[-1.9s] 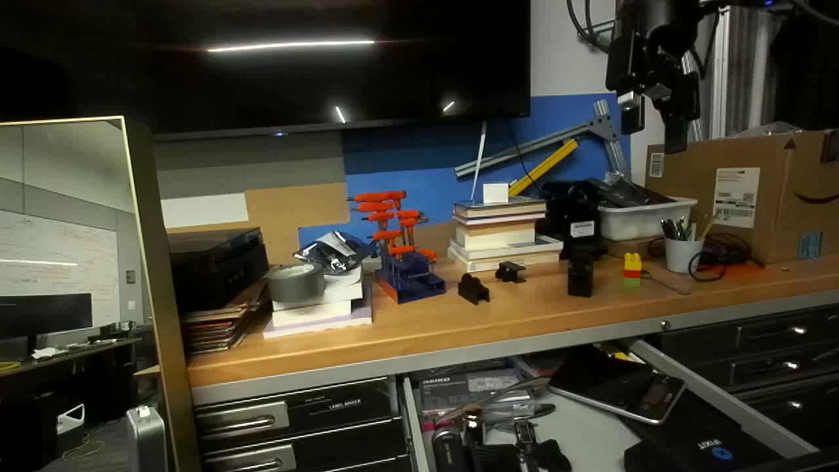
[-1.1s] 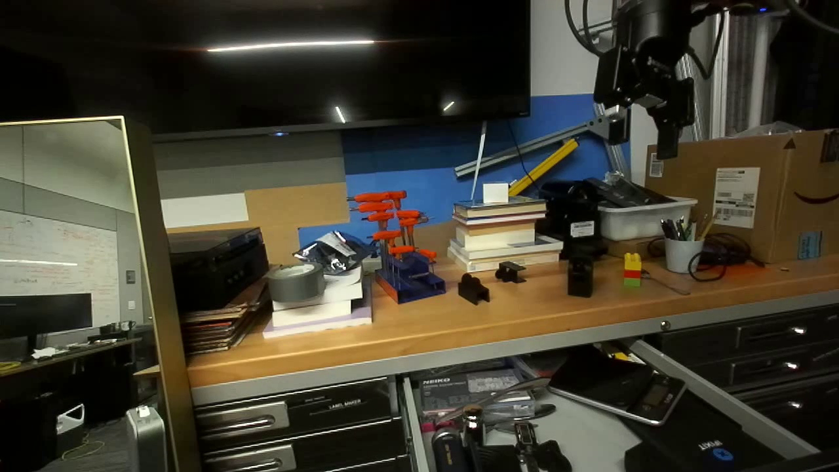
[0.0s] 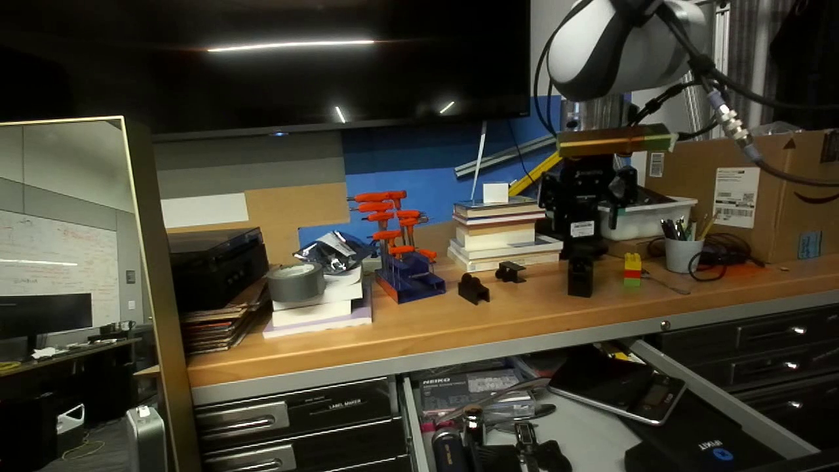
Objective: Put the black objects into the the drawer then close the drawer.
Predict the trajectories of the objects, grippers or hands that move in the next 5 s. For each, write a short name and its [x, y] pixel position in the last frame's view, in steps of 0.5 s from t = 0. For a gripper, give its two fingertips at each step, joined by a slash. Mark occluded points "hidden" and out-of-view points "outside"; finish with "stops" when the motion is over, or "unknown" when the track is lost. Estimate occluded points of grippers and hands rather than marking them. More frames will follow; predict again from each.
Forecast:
chunky black plastic bracket: [581, 278] [581, 278] [581, 278] [581, 278] [580, 278] [579, 278] [582, 290] [588, 306] [627, 353] [639, 402] [621, 434]
gripper: [610, 227]/[558, 229] [606, 261]/[556, 263] [594, 265]/[548, 265] [602, 267]/[558, 265] [601, 274]/[561, 272] [592, 278]/[569, 277] [578, 285]/[555, 284] [601, 303]/[575, 305] [644, 346]/[617, 349] [650, 394]/[625, 398] [634, 427]/[608, 428]

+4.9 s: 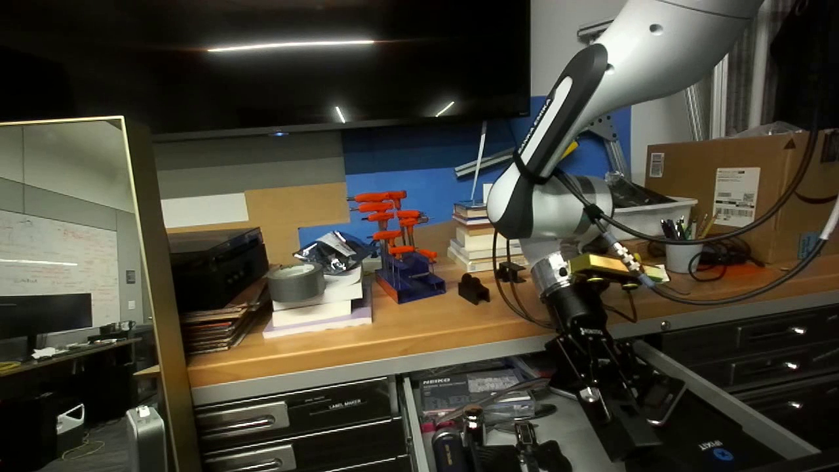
chunky black plastic bracket: [625, 431] [609, 441] [603, 447] [614, 447] [619, 449] [608, 458] [602, 463] stops
gripper: [637, 419]/[612, 421] [622, 436]/[597, 436] [608, 438]/[584, 440] [629, 434]/[604, 439] [636, 436]/[605, 443] [642, 421]/[593, 432] [590, 334]/[546, 341] [528, 272]/[491, 279] [497, 275]/[464, 283] [489, 282]/[458, 291] [488, 289]/[465, 296]

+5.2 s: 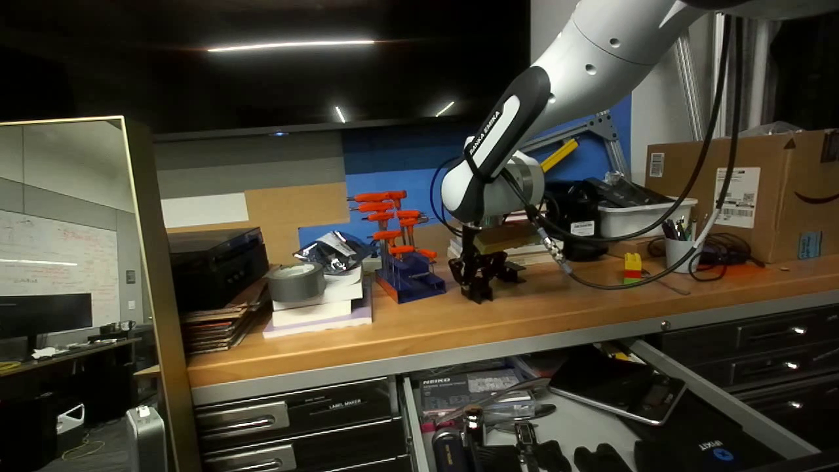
long black plastic bracket: [476, 290] [496, 294] [535, 302] [562, 333] [573, 368] [577, 377] [582, 388] [587, 401] [593, 413] stops
gripper: [485, 292]/[469, 297] [496, 294]/[482, 298] [546, 305]/[532, 311] [582, 339]/[566, 345] [574, 373]/[560, 378] [575, 381]/[563, 384] [581, 390]/[570, 395] [595, 400]/[583, 406] [600, 415]/[589, 421] [598, 416]/[586, 423] [599, 410]/[587, 416]

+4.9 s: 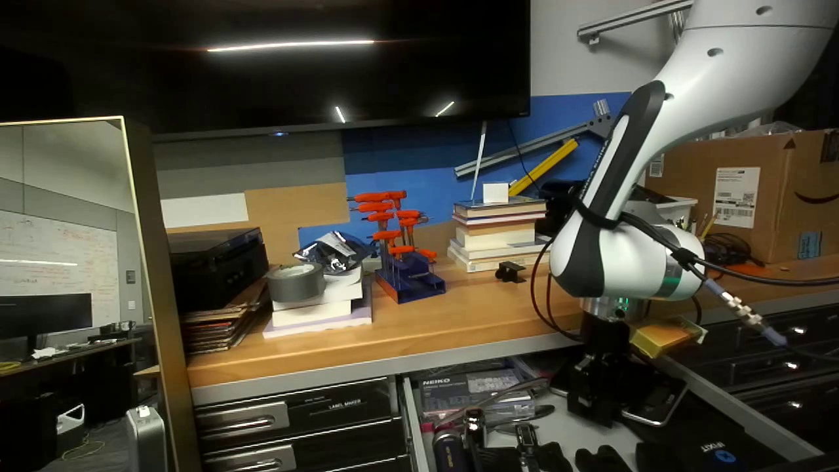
gripper: [599, 410]/[587, 416] [600, 408]/[579, 419] [593, 389]/[564, 403] [570, 318]/[538, 329] [542, 268]/[509, 278] [516, 252]/[484, 263] [513, 256]/[483, 267] [530, 258]/[502, 271] [533, 261]/[504, 275] [531, 266]/[507, 277] [526, 272]/[518, 276]

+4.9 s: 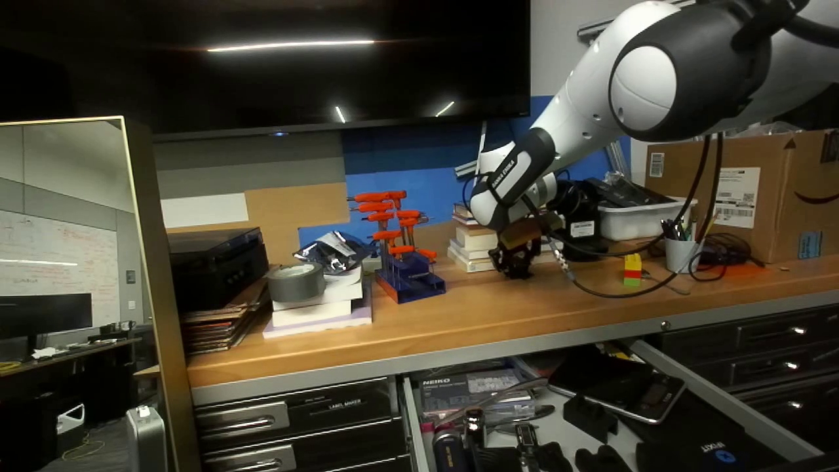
small black plastic mount: [516, 270] [518, 277] [522, 286] [541, 307] [557, 329] [559, 360] [561, 392] [565, 406] [570, 415] [561, 430] [562, 431]
gripper: [527, 270]/[515, 276] [523, 278]/[518, 280] [522, 290]/[518, 292] [535, 308]/[530, 309] [560, 342]/[556, 343] [562, 381]/[557, 383] [560, 403]/[554, 404] [557, 421]/[551, 423] [563, 425]/[557, 426] [572, 426]/[551, 429] [572, 398]/[535, 401]

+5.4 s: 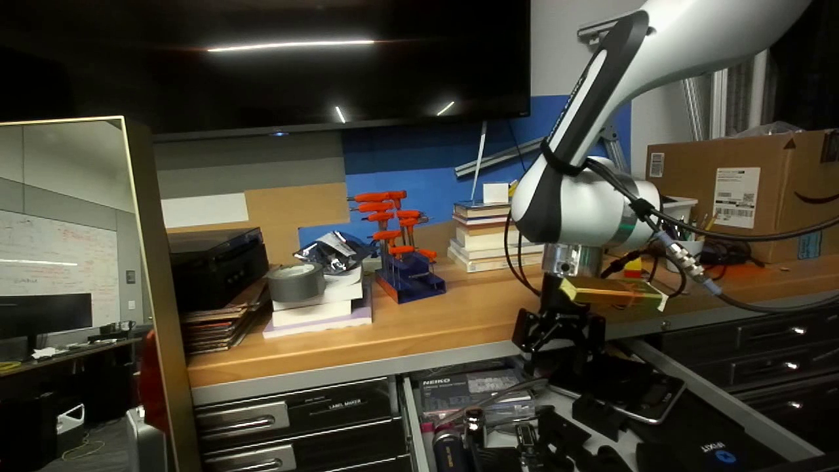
chunky black plastic bracket: [602, 463] [602, 463] [602, 463] [602, 463] [602, 463] [602, 463] [599, 459] [595, 454] [582, 438] [562, 414] [543, 390]
small black plastic mount: [562, 431] [562, 431] [562, 431] [562, 431] [562, 431] [562, 431] [559, 427] [554, 421] [543, 411] [527, 398] [510, 384]
metal tool drawer: [606, 430] [606, 430] [606, 430] [606, 430] [606, 430] [606, 430] [601, 426] [594, 421] [581, 412] [562, 400] [544, 388]
gripper: [576, 374]/[531, 374] [620, 378]/[561, 374] [684, 396]/[611, 386] [713, 423]/[636, 403] [752, 452]/[679, 423] outside/[688, 445] outside outside [696, 469]/[639, 427] [639, 423]/[593, 385] [610, 405]/[569, 369]

